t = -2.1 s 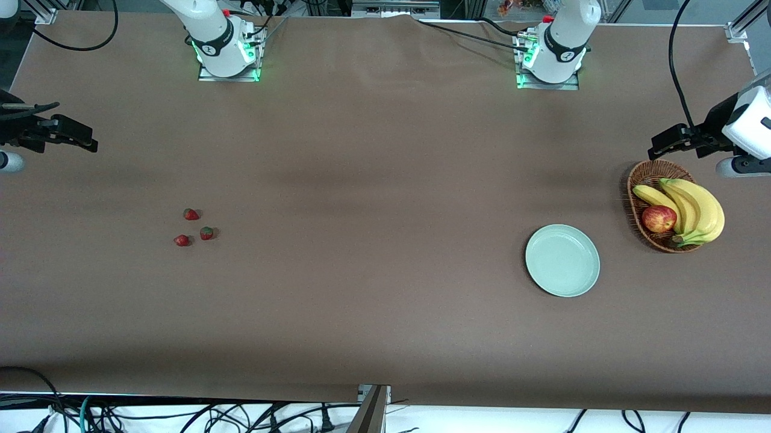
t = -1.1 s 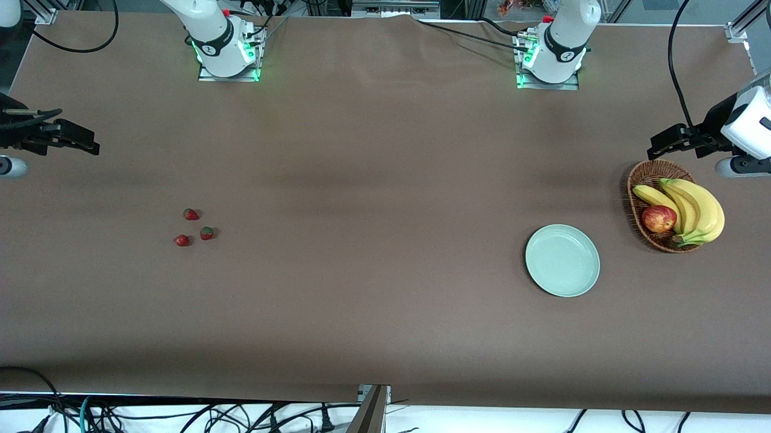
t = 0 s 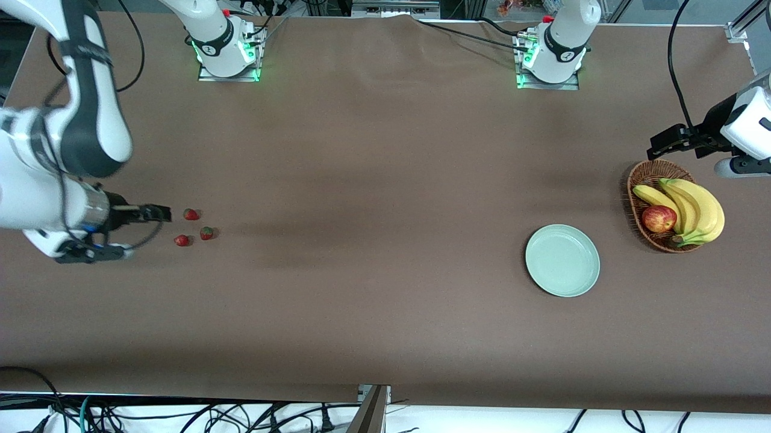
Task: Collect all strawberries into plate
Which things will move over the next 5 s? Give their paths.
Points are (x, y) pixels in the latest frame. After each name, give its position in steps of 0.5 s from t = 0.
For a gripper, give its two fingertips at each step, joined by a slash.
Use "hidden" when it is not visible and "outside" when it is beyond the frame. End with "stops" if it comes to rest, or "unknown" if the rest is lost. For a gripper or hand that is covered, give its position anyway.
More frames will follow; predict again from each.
robot's right gripper: (128, 219)/(166, 217) (180, 241)/(215, 236) (175, 236)/(208, 234) (182, 239)/(214, 237) (185, 239)/(216, 237) (189, 239)/(216, 236) (199, 238)/(208, 238) (200, 239)/(208, 238) (212, 244)/(219, 244) (198, 242)/(224, 239) (189, 244)/(220, 240)

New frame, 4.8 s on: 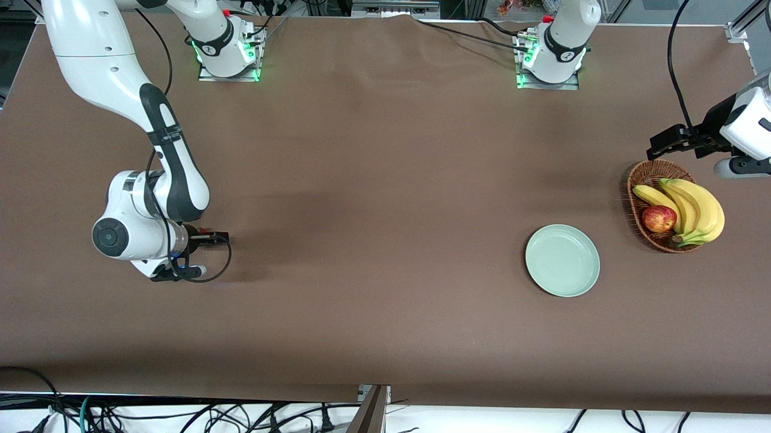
robot's right gripper: (194, 243)/(224, 239) (182, 240)/(213, 236) (187, 235)/(218, 231) (193, 233)/(221, 228) (183, 236)/(213, 230) (172, 244)/(203, 237) (182, 238)/(212, 231) (192, 234)/(208, 230) (215, 241)/(226, 240) (322, 238)/(333, 241) (399, 227)/(409, 230)

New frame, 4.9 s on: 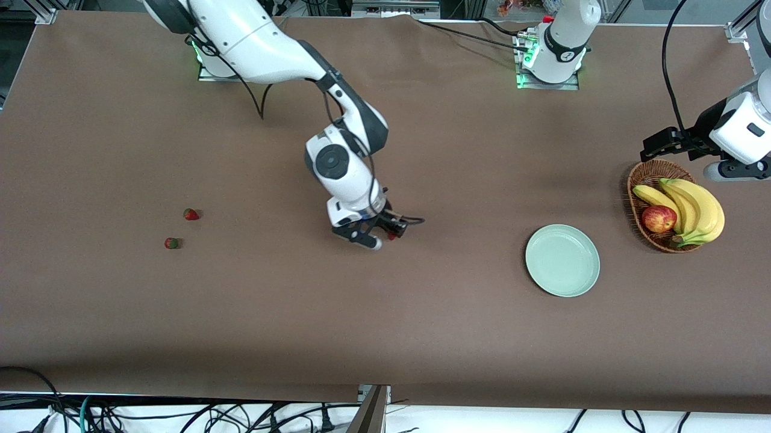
red strawberry: (392, 235) (412, 224) (414, 231) (416, 238) hidden hidden hidden hidden hidden hidden (533, 233)
robot's left gripper: (643, 157)/(688, 156) (631, 159)/(675, 159) (620, 166)/(660, 165) (530, 201)/(564, 200) (437, 229)/(467, 219) (406, 241)/(430, 233) (409, 246)/(426, 240) (412, 246)/(421, 242) (421, 254)/(430, 250) (468, 246)/(477, 240) (538, 238)/(548, 235)
robot's right gripper: (389, 231)/(399, 235) (409, 220)/(420, 223) (367, 232)/(395, 242) (273, 250)/(305, 255) (176, 245)/(209, 248) (148, 235)/(180, 237) (147, 243)/(180, 244) (159, 243)/(173, 243) (161, 246)/(173, 246) (235, 241)/(245, 244) (328, 233)/(336, 239)

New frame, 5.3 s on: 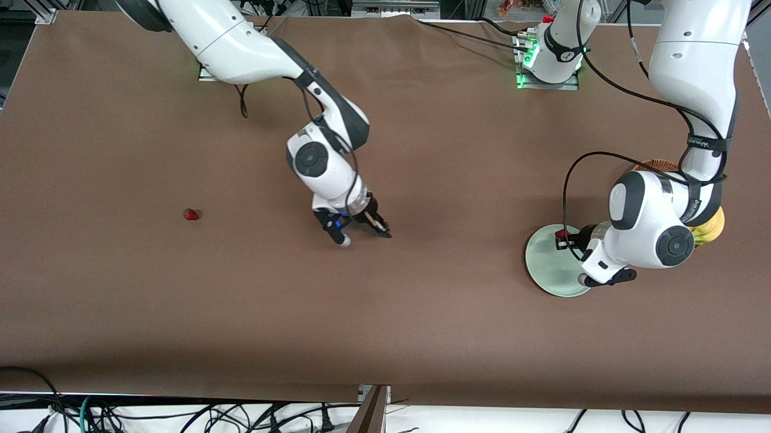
robot's left gripper: (557, 240)/(568, 239) (546, 241)/(567, 238) (528, 231)/(559, 228) (472, 227)/(503, 219) (424, 232)/(452, 221) (419, 232)/(438, 224) (418, 227)/(430, 222) (433, 234)/(441, 230) (491, 223)/(501, 219) (546, 234)/(556, 233) (549, 238)/(564, 241)
robot's right gripper: (381, 225)/(387, 232) (421, 220)/(427, 229) (415, 226)/(430, 243) (340, 236)/(366, 256) (229, 232)/(264, 237) (169, 221)/(204, 219) (171, 219)/(203, 216) (181, 217)/(202, 215) (192, 220)/(204, 219) (288, 225)/(299, 229) (377, 226)/(386, 234)

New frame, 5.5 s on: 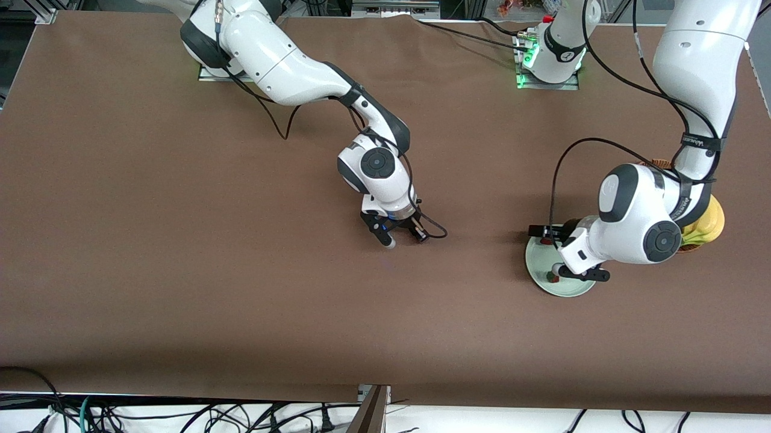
red strawberry: hidden (416, 236) (416, 236) (416, 236) (416, 236) hidden hidden hidden hidden hidden (582, 259)
robot's left gripper: (532, 232)/(563, 236) (495, 230)/(525, 226) (429, 236)/(452, 227) (408, 232)/(431, 225) (411, 233)/(425, 229) (414, 235)/(427, 231) (423, 241)/(432, 237) (476, 227)/(486, 224) (550, 230)/(561, 229) (555, 238)/(566, 237) (554, 233)/(586, 232)
robot's right gripper: (413, 230)/(422, 240) (373, 237)/(397, 257) (284, 249)/(318, 259) (178, 242)/(216, 239) (103, 202)/(146, 197) (46, 148)/(98, 146) (31, 138)/(84, 136) (35, 137)/(87, 136) stops

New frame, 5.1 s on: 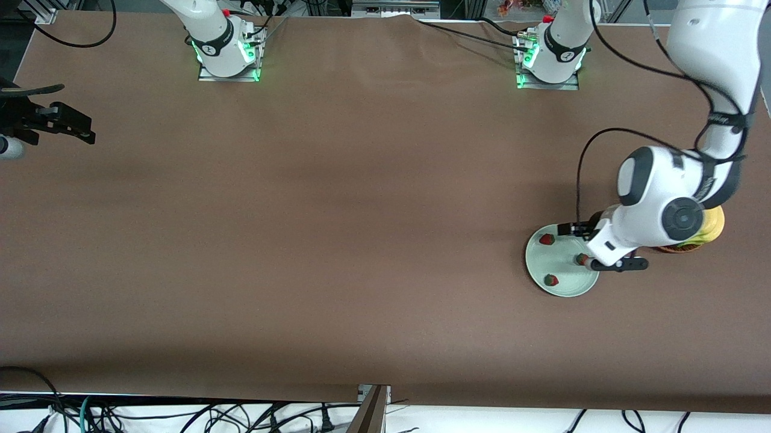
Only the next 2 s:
robot's left gripper: (563, 231)/(596, 230) (605, 196)/(646, 196) (662, 121)/(711, 118) (672, 117)/(722, 114) (660, 133)/(709, 135)

